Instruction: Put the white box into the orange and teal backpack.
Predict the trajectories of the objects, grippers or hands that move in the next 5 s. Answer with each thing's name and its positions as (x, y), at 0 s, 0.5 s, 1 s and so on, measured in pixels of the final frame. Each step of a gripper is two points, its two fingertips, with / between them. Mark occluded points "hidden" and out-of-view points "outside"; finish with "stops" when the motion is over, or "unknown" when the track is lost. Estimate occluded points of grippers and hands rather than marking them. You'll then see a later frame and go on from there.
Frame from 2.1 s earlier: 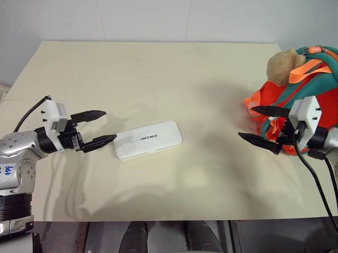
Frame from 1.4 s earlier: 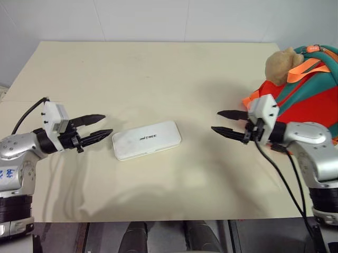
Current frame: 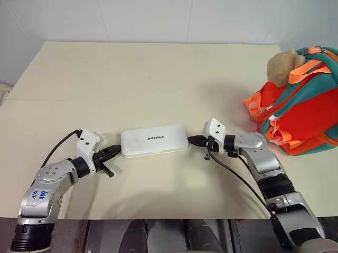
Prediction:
white box: (154, 141) (163, 144) (167, 146) (167, 146) (167, 146) (167, 146) (168, 146) (173, 146) (177, 146) stops
left gripper: (121, 147)/(121, 149) (129, 146)/(129, 148) (132, 151)/(132, 153) (127, 151)/(130, 153) (122, 142)/(130, 143) (131, 145)/(137, 141) (130, 147)/(136, 142) (139, 149)/(145, 142) (147, 151)/(154, 142) stops
right gripper: (187, 139)/(187, 140) (197, 147)/(197, 148) (203, 150)/(203, 152) (206, 147)/(204, 155) (206, 142)/(202, 164) (199, 146)/(197, 168) (198, 146)/(195, 168) (195, 146)/(192, 168) (192, 146)/(189, 169) (204, 146)/(199, 162) (210, 144)/(201, 155)

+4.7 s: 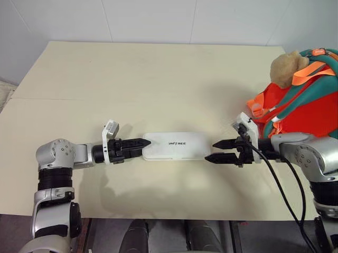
white box: (177, 146) (177, 146) (173, 147) (168, 148) (167, 151) (155, 130) (158, 131) (153, 133) (139, 131) (125, 128) (123, 110)
orange and teal backpack: (309, 104) (309, 104) (309, 104) (309, 104) (309, 104) (309, 104) (309, 104) (307, 102) (270, 107) (233, 112) (226, 126)
tan plush bear zipper charm: (290, 69) (290, 69) (290, 69) (290, 69) (290, 69) (290, 69) (290, 69) (287, 65) (242, 82) (198, 100) (199, 125)
left gripper: (146, 151)/(152, 142) (147, 152)/(153, 144) (150, 151)/(155, 145) (153, 150)/(155, 148) (150, 154)/(152, 153) (138, 139)/(139, 138) (140, 140)/(143, 138) (135, 143)/(137, 141) (123, 141)/(125, 139) (111, 139)/(112, 136) (104, 127)/(106, 125)
right gripper: (212, 145)/(204, 158) (209, 143)/(198, 154) (205, 142)/(195, 153) (201, 141)/(192, 153) (203, 139)/(194, 151) (266, 111)/(243, 121) (285, 115)/(266, 122) (271, 97)/(257, 96) (244, 114)/(231, 117) (218, 131)/(205, 138) (225, 152)/(216, 163)

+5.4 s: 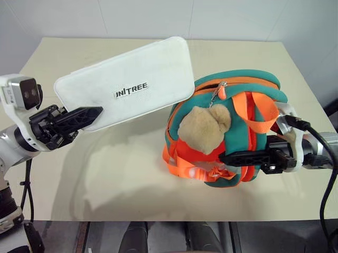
white box: (126, 85) (140, 90) (150, 99) (175, 114) hidden hidden hidden hidden hidden hidden hidden
orange and teal backpack: (225, 125) (224, 123) (225, 123) (226, 125) (230, 125) (230, 126) (226, 125) (225, 124) (223, 125) (219, 125) (219, 119)
tan plush bear zipper charm: (203, 128) (199, 124) (196, 121) (197, 126) (196, 121) (194, 120) (189, 123) (189, 119) (171, 110) (151, 132) (147, 141)
left gripper: (101, 111)/(104, 109) (118, 111)/(120, 110) (129, 113)/(131, 115) (151, 120)/(153, 122) (184, 123)/(184, 128) (188, 119)/(187, 134) (171, 107)/(167, 135) (178, 100)/(176, 130) (163, 98)/(164, 116) (145, 124)/(145, 133) (142, 134)/(144, 144)
right gripper: (227, 150)/(219, 159) (222, 150)/(214, 159) (220, 151)/(212, 159) (217, 152)/(209, 160) (213, 151)/(205, 159) (210, 150)/(202, 158) (209, 150)/(200, 158) (207, 149)/(199, 156) (206, 150)/(198, 157) (203, 150)/(195, 157) (203, 140)/(195, 146)

